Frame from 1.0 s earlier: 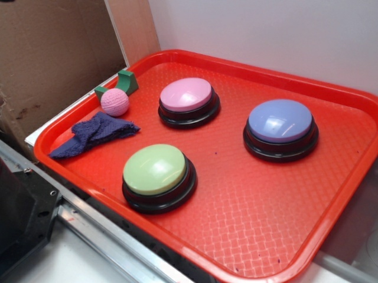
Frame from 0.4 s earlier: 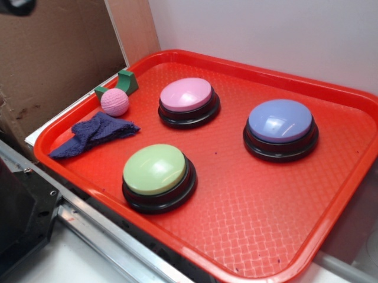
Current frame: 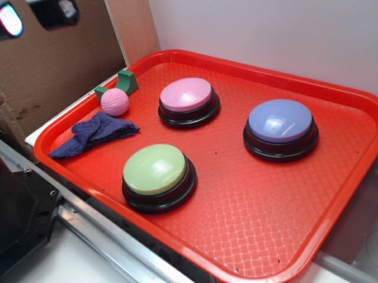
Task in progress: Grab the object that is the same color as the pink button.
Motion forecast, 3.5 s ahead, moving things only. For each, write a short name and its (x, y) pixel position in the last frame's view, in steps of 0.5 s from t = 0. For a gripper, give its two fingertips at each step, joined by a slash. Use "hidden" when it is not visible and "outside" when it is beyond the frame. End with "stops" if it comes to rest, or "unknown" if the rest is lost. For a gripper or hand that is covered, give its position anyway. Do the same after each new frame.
pink ball: (115, 102) (115, 102) (115, 102) (115, 102) (115, 102) (114, 100) (114, 78) (114, 57)
robot's right gripper: (21, 34)/(66, 24) (61, 77)/(104, 54) (87, 97)/(124, 75) (97, 109)/(132, 89) (103, 112)/(137, 94) (107, 107)/(131, 95) (114, 79)/(138, 73) (112, 55)/(133, 55)

